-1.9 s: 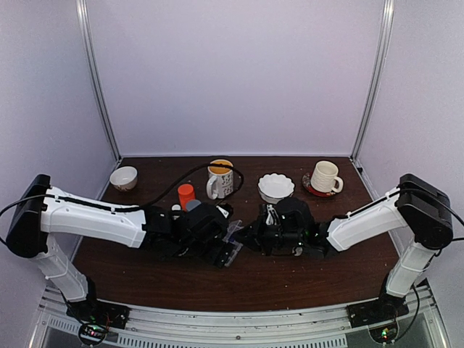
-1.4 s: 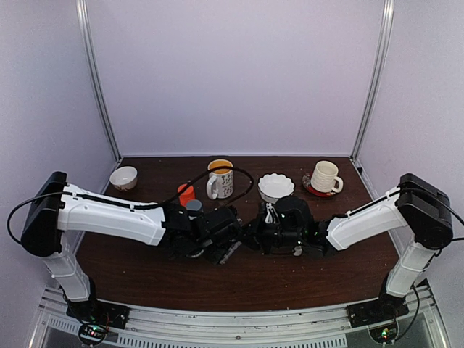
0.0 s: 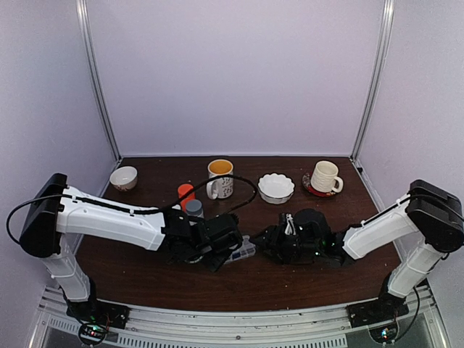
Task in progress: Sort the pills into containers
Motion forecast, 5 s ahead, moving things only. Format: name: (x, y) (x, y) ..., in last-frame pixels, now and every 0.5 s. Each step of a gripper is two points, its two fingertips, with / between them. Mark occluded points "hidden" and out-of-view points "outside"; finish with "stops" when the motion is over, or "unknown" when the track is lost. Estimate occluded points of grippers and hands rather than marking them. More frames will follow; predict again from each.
robot's left gripper: (207, 242)/(223, 255) (207, 243)/(225, 260) (207, 243)/(226, 260) (207, 242)/(226, 260) (205, 243)/(224, 262) (204, 243)/(221, 262) (202, 234)/(219, 252) (204, 234)/(223, 254) (204, 236)/(222, 256) (202, 234)/(219, 253) (200, 227)/(217, 246)
robot's right gripper: (251, 239)/(259, 249) (247, 239)/(256, 252) (243, 233)/(251, 247) (239, 234)/(247, 248) (236, 232)/(244, 246) stops

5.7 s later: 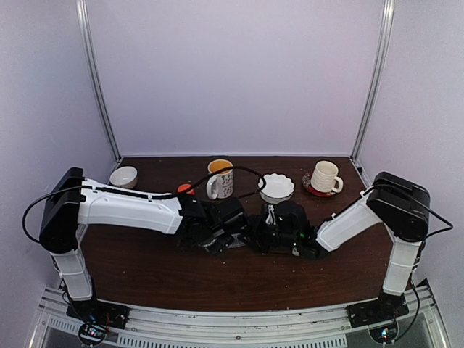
clear plastic pill organizer: (231, 239) (230, 236) (229, 234) (228, 232) (227, 232) (227, 231) (226, 229) (225, 228) (225, 227) (225, 226) (224, 223)
robot's left gripper: (203, 221)/(221, 239) (202, 223)/(219, 243) (200, 224)/(216, 244) (201, 223)/(215, 242) (206, 225)/(213, 234) (208, 223)/(214, 232) (210, 221)/(217, 229) stops
robot's right gripper: (233, 227)/(239, 236) (235, 225)/(237, 228) (236, 226)/(237, 228) (235, 224)/(236, 226) (234, 222)/(236, 227) (234, 217)/(239, 226) (236, 214)/(241, 223) (244, 222)/(244, 223) (245, 229)/(245, 229) (241, 227)/(241, 228) (240, 223)/(240, 223)

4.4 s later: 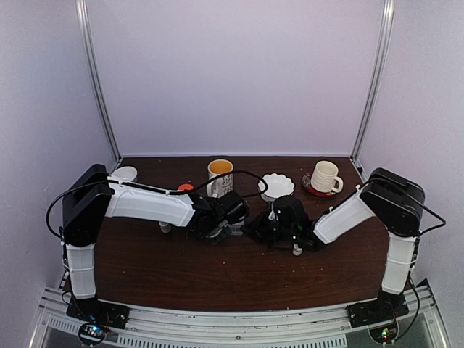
clear plastic pill organizer: (225, 226) (224, 224) (224, 222) (224, 222) (224, 222) (224, 222) (229, 226) (242, 238) (254, 250) stops
robot's left gripper: (210, 219)/(216, 228) (210, 219)/(217, 228) (211, 213)/(218, 221) (212, 197)/(223, 207) (226, 197)/(226, 197) (223, 203)/(223, 203) (222, 216)/(222, 216) (228, 230)/(228, 230) (239, 254)/(239, 254) (238, 243)/(238, 243) (237, 238)/(237, 238)
robot's right gripper: (242, 228)/(242, 228) (240, 224)/(240, 224) (243, 213)/(243, 213) (259, 201)/(260, 202) (263, 205)/(263, 205) (265, 206)/(265, 206) (269, 204)/(269, 204) (277, 208)/(277, 208) (279, 241)/(279, 241) (274, 258)/(274, 259) (265, 260)/(265, 260)

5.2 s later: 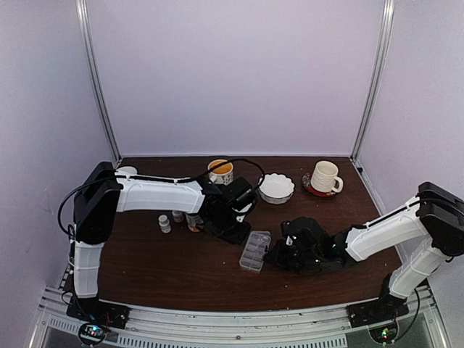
clear plastic pill organizer: (255, 251) (253, 250) (252, 249) (251, 248) (250, 249) (249, 250) (248, 249) (247, 249) (245, 248) (241, 247) (239, 248)
robot's left gripper: (239, 241)/(239, 241) (238, 254)/(238, 254) (238, 257)/(238, 257) (236, 258)/(236, 258) (236, 258)/(236, 258) (228, 257)/(228, 257) (216, 244)/(222, 246) (227, 247)/(236, 250) (228, 252)/(237, 256) (215, 252)/(223, 253) (217, 255)/(225, 255)
robot's right gripper: (264, 259)/(264, 259) (261, 258)/(261, 258) (254, 253)/(254, 253) (248, 251)/(248, 251) (251, 259)/(251, 259) (244, 253)/(251, 258) (240, 249)/(251, 257) stops

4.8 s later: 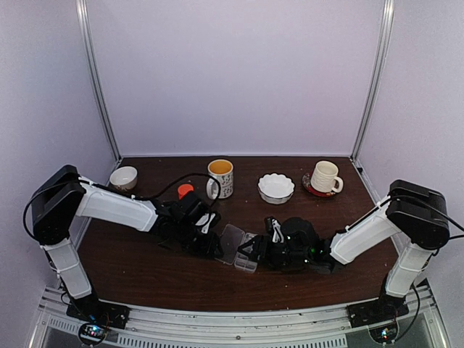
robot's left gripper: (215, 254)/(223, 255) (217, 254)/(225, 255) (215, 253)/(223, 254) (215, 250)/(224, 250) (213, 250)/(221, 251) (211, 250)/(219, 251) (211, 252)/(219, 253) (207, 252)/(216, 253) (208, 250)/(217, 252) stops
robot's right gripper: (240, 249)/(251, 256) (241, 249)/(252, 256) (253, 237)/(262, 240) (260, 247)/(266, 248) (258, 249)/(263, 250) stops

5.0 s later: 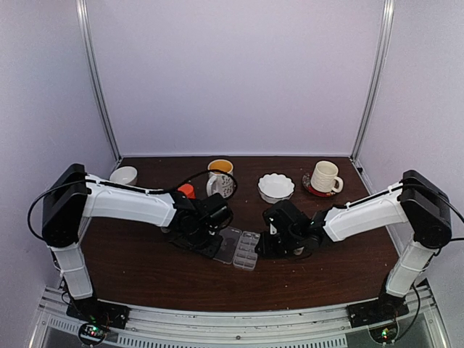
orange pill bottle with grey cap: hidden hidden (194, 215) (194, 215) (194, 215) (194, 215) (194, 215) (197, 208) (214, 179) (234, 160) (239, 159)
robot's left gripper: (204, 249)/(214, 253) (198, 220)/(213, 224) (160, 207)/(189, 212) (167, 202)/(195, 208) (179, 200)/(203, 208) (181, 203)/(204, 210) (183, 205)/(200, 210) (185, 200)/(199, 204) (196, 163)/(207, 165) (214, 145)/(218, 143) (218, 148)/(220, 145)
robot's right gripper: (257, 250)/(262, 250) (257, 243)/(263, 243) (263, 221)/(283, 220) (271, 211)/(298, 209) (274, 206)/(300, 205) (273, 208)/(299, 206) (272, 208)/(297, 206) (268, 206)/(293, 204) (254, 201)/(271, 201) (259, 175)/(260, 177) (252, 164)/(250, 166)

